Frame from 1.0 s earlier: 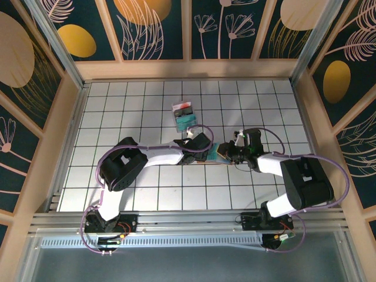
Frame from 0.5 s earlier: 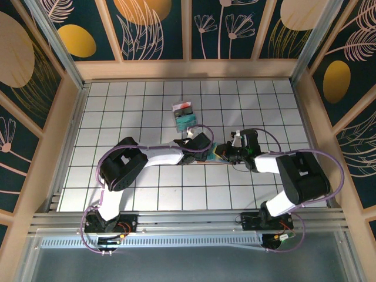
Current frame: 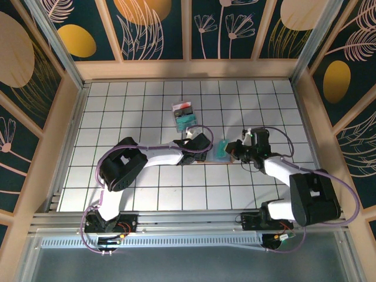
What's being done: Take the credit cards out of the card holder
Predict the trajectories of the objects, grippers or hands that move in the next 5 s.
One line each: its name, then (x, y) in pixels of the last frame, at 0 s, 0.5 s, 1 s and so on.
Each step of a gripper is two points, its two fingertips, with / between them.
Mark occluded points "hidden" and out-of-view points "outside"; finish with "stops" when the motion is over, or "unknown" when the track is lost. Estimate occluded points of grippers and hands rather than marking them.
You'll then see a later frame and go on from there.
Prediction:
teal credit card: (222, 149) (228, 139) (226, 134) (224, 128) (222, 123) (219, 119) (216, 115) (200, 113) (189, 119) (187, 121) (187, 122)
robot's left gripper: (183, 146)/(202, 148) (180, 137)/(201, 138) (194, 124)/(210, 125) (206, 122)/(216, 125) (214, 126)/(220, 129) (218, 127)/(221, 129) (218, 118)/(218, 119) (195, 112)/(195, 112) (191, 113)/(191, 113) (185, 114)/(185, 115) (184, 118)/(184, 119)
robot's right gripper: (225, 146)/(225, 146) (231, 138)/(231, 138) (228, 133)/(228, 133) (228, 128)/(228, 128) (227, 124)/(227, 124) (226, 125)/(226, 125) (224, 127)/(226, 126) (229, 125)/(235, 126) (234, 126)/(248, 130) (237, 127)/(251, 132) (236, 128)/(251, 133)

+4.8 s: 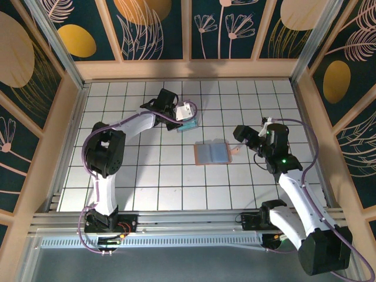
robot's left gripper: (183, 117)/(183, 117) (184, 119)/(184, 119) (183, 115)/(184, 120) (166, 100)/(176, 116) (126, 114)/(148, 120) (103, 129)/(126, 123) (93, 132)/(114, 124) (96, 131)/(117, 124) stops
robot's right gripper: (236, 128)/(251, 133) (236, 128)/(251, 133) (235, 127)/(249, 132) (240, 126)/(256, 132) (249, 121)/(269, 127) (261, 120)/(283, 127) (269, 124)/(291, 132) (272, 128)/(294, 136) (270, 129)/(292, 136) (264, 129)/(286, 134) (260, 128)/(281, 131)

